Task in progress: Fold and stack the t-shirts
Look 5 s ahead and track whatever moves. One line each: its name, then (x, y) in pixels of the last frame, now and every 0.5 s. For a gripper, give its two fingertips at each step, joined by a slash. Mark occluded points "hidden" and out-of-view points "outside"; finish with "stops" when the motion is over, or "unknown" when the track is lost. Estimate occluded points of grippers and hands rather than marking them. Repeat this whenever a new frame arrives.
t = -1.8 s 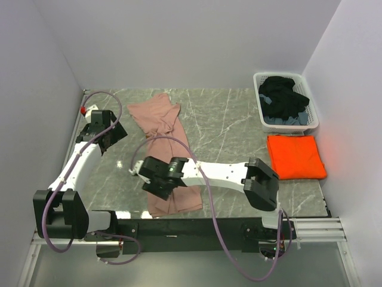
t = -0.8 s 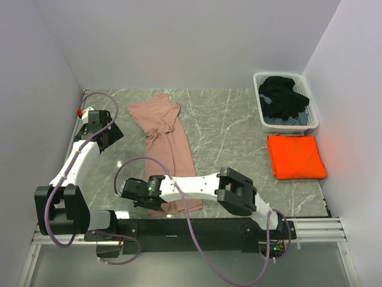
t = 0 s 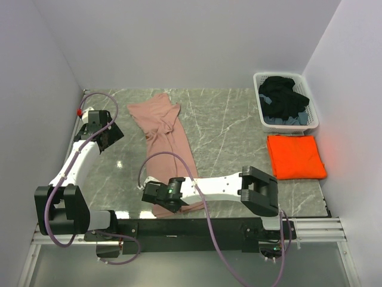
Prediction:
pink printed t-shirt: (167, 156) (168, 156) (168, 156) (168, 156) (168, 157) (169, 162) (170, 170) stops
robot's left gripper: (100, 147)/(117, 136) (109, 152)/(126, 141) (140, 187)/(157, 179) (148, 206)/(162, 200) (155, 209)/(157, 208) (161, 211)/(161, 211) (149, 227)/(168, 219) (157, 152)/(169, 147) (161, 127)/(167, 125) (163, 131)/(166, 129) (163, 130)/(163, 130)
robot's right gripper: (176, 204)/(176, 203) (185, 206)/(187, 203) (185, 196)/(191, 191) (194, 192)/(201, 189) (198, 200)/(202, 199) (203, 203)/(203, 203) (207, 211)/(213, 209) (209, 184)/(216, 183) stops

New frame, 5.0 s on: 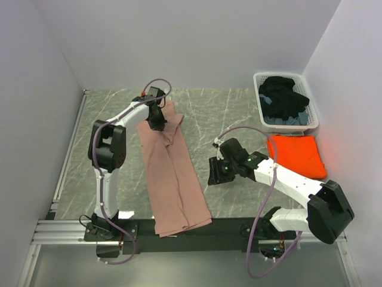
robot's left gripper: (163, 130)/(163, 130) (156, 132)/(156, 132) (152, 140)/(153, 139) (152, 132)/(153, 132) (163, 132)/(164, 131) (165, 138)/(166, 138) (167, 143)/(173, 140) (162, 116)/(165, 114) (170, 117)/(171, 116) (175, 109)/(177, 109) (173, 106)/(182, 103)
robot's right gripper: (209, 183)/(215, 182) (209, 183)/(216, 182) (210, 184)/(216, 183) (211, 184)/(217, 183) (212, 184)/(218, 183) (212, 183)/(218, 182) (212, 183)/(218, 182) (196, 161)/(200, 160) (172, 139)/(173, 139) (171, 139)/(172, 139) (175, 135)/(178, 137)

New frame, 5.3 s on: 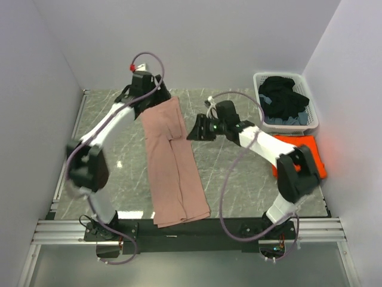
pink printed t-shirt: (172, 162) (172, 162) (172, 162) (172, 163) (169, 156) (167, 148) (164, 141) stops
robot's left gripper: (157, 102)/(171, 96) (148, 198)/(165, 195) (149, 215)/(163, 212) (152, 218)/(163, 215) (165, 223)/(165, 223) (154, 170)/(154, 170) (142, 150)/(142, 150) (145, 142)/(145, 141) (135, 147)/(150, 138) (153, 166)/(156, 163) (157, 169)/(159, 168)
robot's right gripper: (187, 139)/(194, 140) (208, 199)/(217, 197) (205, 209)/(213, 207) (205, 210)/(208, 210) (210, 211)/(210, 211) (193, 162)/(193, 162) (185, 138)/(185, 138) (188, 136)/(188, 136) (186, 135)/(190, 135) (166, 141)/(168, 141) (164, 151)/(165, 151)

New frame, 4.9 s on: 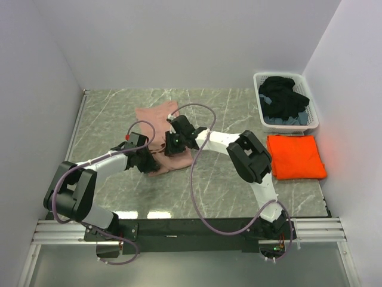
pink printed t-shirt: (164, 139) (164, 140) (163, 142) (162, 145) (162, 145) (162, 146) (163, 147) (166, 152) (169, 159) stops
robot's left gripper: (156, 169)/(159, 167) (157, 172)/(160, 170) (154, 177)/(158, 175) (143, 179)/(155, 171) (143, 187)/(152, 178) (145, 184)/(150, 178) (142, 180)/(142, 180) (148, 198)/(150, 196) (136, 176)/(146, 167) (137, 159)/(144, 154) (139, 159)/(139, 159)
robot's right gripper: (165, 154)/(167, 154) (159, 132)/(162, 132) (176, 127)/(180, 127) (190, 159)/(199, 162) (185, 164)/(193, 170) (184, 167)/(189, 171) (194, 168)/(194, 168) (202, 180)/(202, 180) (199, 160)/(205, 160) (186, 145)/(190, 145) (183, 153)/(186, 153)

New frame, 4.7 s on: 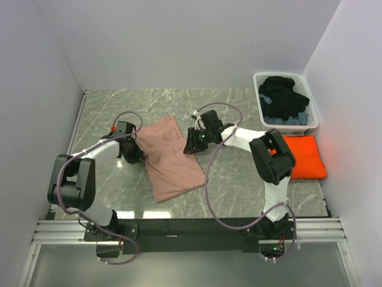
robot's left gripper: (141, 160)/(144, 158) (133, 160)/(135, 159) (146, 143)/(157, 142) (154, 151)/(160, 152) (159, 156)/(159, 156) (160, 147)/(160, 147) (151, 145)/(163, 147) (148, 156)/(161, 153) (156, 182)/(166, 180) (157, 186)/(166, 184) (157, 185)/(166, 183)
robot's right gripper: (184, 152)/(188, 152) (183, 151)/(187, 152) (190, 148)/(194, 148) (203, 161)/(208, 160) (205, 164)/(210, 163) (205, 164)/(210, 163) (203, 166)/(209, 165) (191, 150)/(196, 150) (184, 146)/(186, 146) (185, 143)/(185, 143) (187, 142)/(190, 143)

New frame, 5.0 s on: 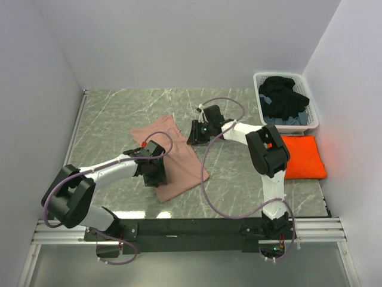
pink printed t-shirt: (169, 159) (168, 154) (168, 152) (168, 152) (171, 162) (172, 167) (168, 157) (166, 151) (166, 146) (168, 147) (173, 159)
robot's left gripper: (157, 185)/(166, 183) (143, 172)/(160, 167) (145, 191)/(159, 182) (153, 191)/(162, 183) (158, 195)/(158, 195) (162, 198)/(162, 198) (149, 167)/(149, 167) (142, 150)/(142, 150) (145, 136)/(145, 136) (148, 130)/(148, 130) (156, 157)/(156, 157)
robot's right gripper: (188, 143)/(192, 143) (201, 166)/(208, 167) (196, 169)/(202, 173) (194, 174)/(199, 178) (200, 181)/(200, 181) (212, 185)/(212, 185) (196, 147)/(196, 147) (183, 132)/(183, 132) (186, 129)/(186, 129) (186, 128)/(186, 128) (192, 151)/(192, 151)

